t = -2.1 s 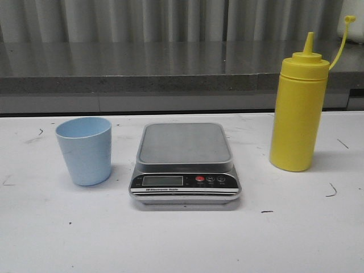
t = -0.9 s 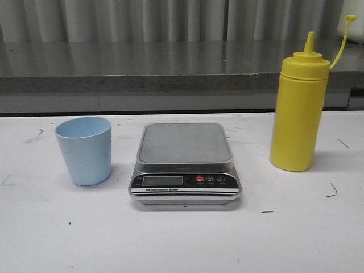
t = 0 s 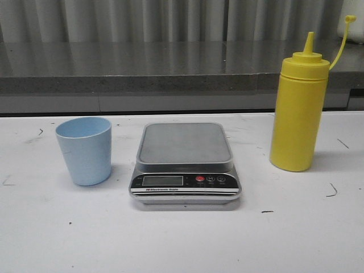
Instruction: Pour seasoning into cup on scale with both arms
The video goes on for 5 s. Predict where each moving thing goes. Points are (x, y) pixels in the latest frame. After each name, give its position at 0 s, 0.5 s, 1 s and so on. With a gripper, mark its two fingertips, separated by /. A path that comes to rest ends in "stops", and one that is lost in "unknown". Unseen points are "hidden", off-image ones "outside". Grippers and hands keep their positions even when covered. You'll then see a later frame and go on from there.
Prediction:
light blue plastic cup: (85, 150) (85, 150) (85, 150) (85, 150) (85, 150) (86, 150) (92, 136) (122, 97) (181, 109) (183, 113) (181, 114)
robot's left gripper: outside outside outside outside/(19, 99) (46, 129)/(77, 134) (66, 143)/(86, 147) (75, 141)/(76, 141) (115, 73)/(116, 74) (167, 104)/(168, 104) (168, 107)/(178, 108) (158, 70)/(180, 70)

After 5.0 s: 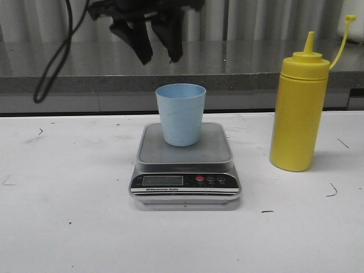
robot's left gripper: (157, 69)/(180, 69) outside outside outside outside stops
robot's right gripper: outside outside outside outside outside outside outside (363, 167)/outside (345, 133)/outside (322, 139)/outside (295, 141)/(336, 141)

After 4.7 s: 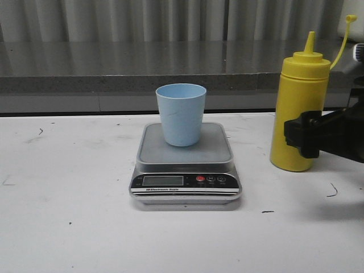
yellow squeeze bottle: (299, 109) (300, 109) (301, 105) (304, 55) (297, 23) (285, 32) (272, 42) (264, 41) (261, 38) (261, 35) (289, 15)
robot's right gripper: (312, 149)/(356, 148) (286, 135)/(325, 135) (290, 130)/(321, 131) (295, 90)/(327, 82) (299, 66)/(319, 41) (300, 102)/(300, 71) (287, 94)/(282, 64) (286, 72)/(272, 44) (284, 70)/(269, 42) (276, 77)/(274, 46) (289, 32)/(316, 3)

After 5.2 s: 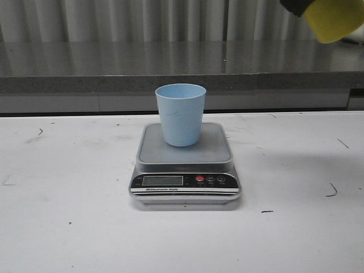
yellow squeeze bottle: (310, 1) (341, 43) (329, 66) (308, 88) (305, 102) stops
robot's right gripper: (312, 21)/outside (335, 78)/outside (311, 92)/(338, 86) (297, 115)/(322, 113) (296, 128)/(325, 124) (312, 132)/(347, 127) (358, 168)/outside outside outside outside outside

